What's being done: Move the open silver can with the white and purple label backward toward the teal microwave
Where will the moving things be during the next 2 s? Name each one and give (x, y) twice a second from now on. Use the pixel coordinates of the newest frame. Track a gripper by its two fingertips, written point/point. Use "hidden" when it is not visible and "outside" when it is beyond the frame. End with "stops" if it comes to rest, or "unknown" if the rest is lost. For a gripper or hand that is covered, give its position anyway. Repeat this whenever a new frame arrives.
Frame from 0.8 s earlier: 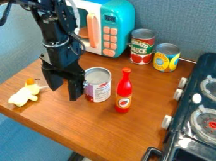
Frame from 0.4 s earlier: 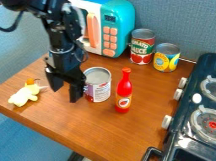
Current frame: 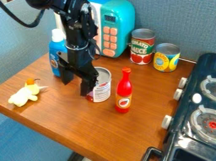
silver can with white and purple label: (98, 84) (98, 83) (101, 79) (106, 73) (107, 72)
black robot gripper: (65, 84)/(83, 96) (71, 85)/(89, 94) (79, 81)/(97, 89) (86, 74)/(104, 81) (85, 74)/(104, 80)

